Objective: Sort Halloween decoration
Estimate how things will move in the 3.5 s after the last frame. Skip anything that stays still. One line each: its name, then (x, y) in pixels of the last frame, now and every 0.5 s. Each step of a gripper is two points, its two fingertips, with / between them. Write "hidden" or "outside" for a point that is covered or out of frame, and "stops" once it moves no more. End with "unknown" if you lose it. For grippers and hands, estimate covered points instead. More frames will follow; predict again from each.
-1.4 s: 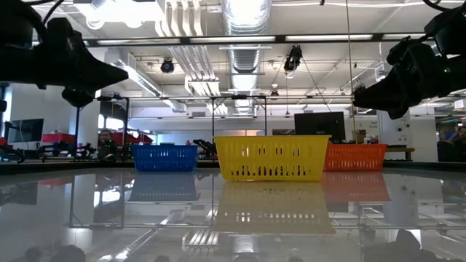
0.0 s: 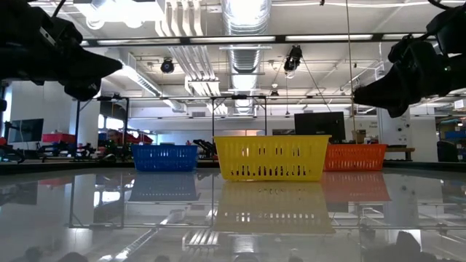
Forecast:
robot's right gripper: (357, 110)/(356, 115) (356, 81)/(354, 87) (356, 84)/(354, 90) stops

